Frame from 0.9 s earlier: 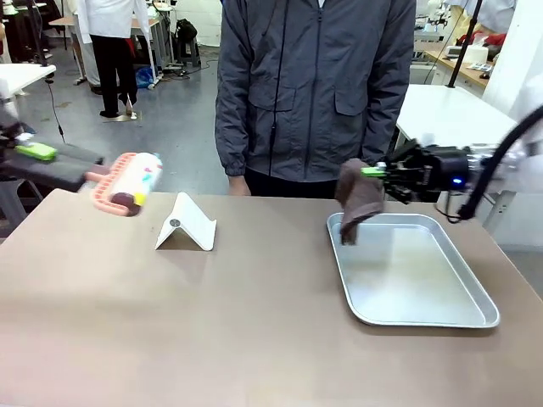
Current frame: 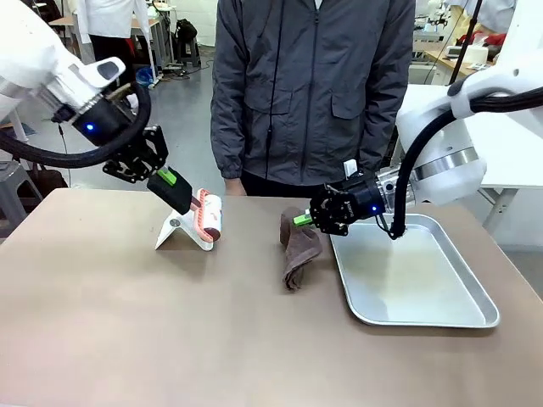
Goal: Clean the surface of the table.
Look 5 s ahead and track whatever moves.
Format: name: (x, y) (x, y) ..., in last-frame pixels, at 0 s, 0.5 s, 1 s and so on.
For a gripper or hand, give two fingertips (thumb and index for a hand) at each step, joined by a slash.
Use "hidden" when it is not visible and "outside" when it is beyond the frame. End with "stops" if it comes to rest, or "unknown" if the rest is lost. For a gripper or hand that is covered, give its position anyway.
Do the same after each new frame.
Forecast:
pink lint roller with black handle: (189, 204) (196, 208) (195, 208) (193, 209) (193, 211) stops
brown towel: (299, 246) (301, 247) (300, 247) (294, 254) (290, 258) stops
hand on the left: (245, 201)/(238, 213) (243, 201)/(236, 213) (241, 200)/(234, 212) (238, 199)/(231, 211) (235, 200)/(228, 212) (232, 202)/(225, 213) (232, 203)/(226, 215) (235, 204)/(228, 216) (235, 200)/(228, 212) stops
robot's left gripper: (173, 182)/(165, 188) (183, 187)/(175, 191) (181, 186)/(173, 191) (184, 190)/(176, 194) (183, 189)/(175, 193) (185, 193)/(177, 196) (186, 193)/(178, 197) (186, 192)/(179, 196) (192, 185)/(165, 196) (188, 180)/(159, 192) (178, 165)/(144, 180)
robot's right gripper: (295, 226)/(294, 224) (299, 227)/(297, 225) (298, 227)/(297, 225) (291, 238)/(290, 237) (293, 240)/(291, 239) (292, 241)/(291, 239) (289, 244)/(288, 242) (288, 245)/(287, 243) (298, 255)/(283, 233) (301, 258)/(282, 232) (305, 257)/(285, 231)

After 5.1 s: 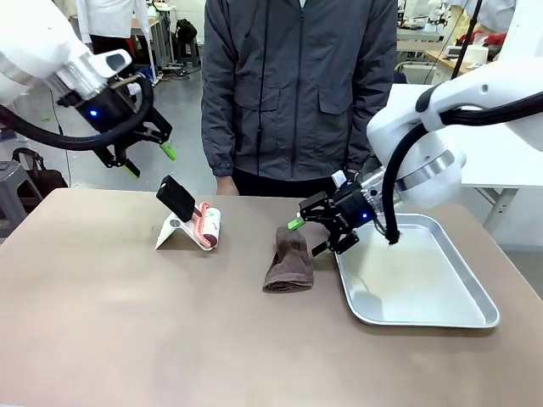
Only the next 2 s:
robot's left gripper: (175, 161)/(142, 177) (125, 154)/(102, 180) (102, 188)/(92, 214) (98, 180)/(94, 207) (98, 179)/(94, 206)
robot's right gripper: (310, 255)/(288, 230) (345, 254)/(325, 225) (383, 246)/(383, 208) (388, 237)/(391, 199) (386, 240)/(389, 202)

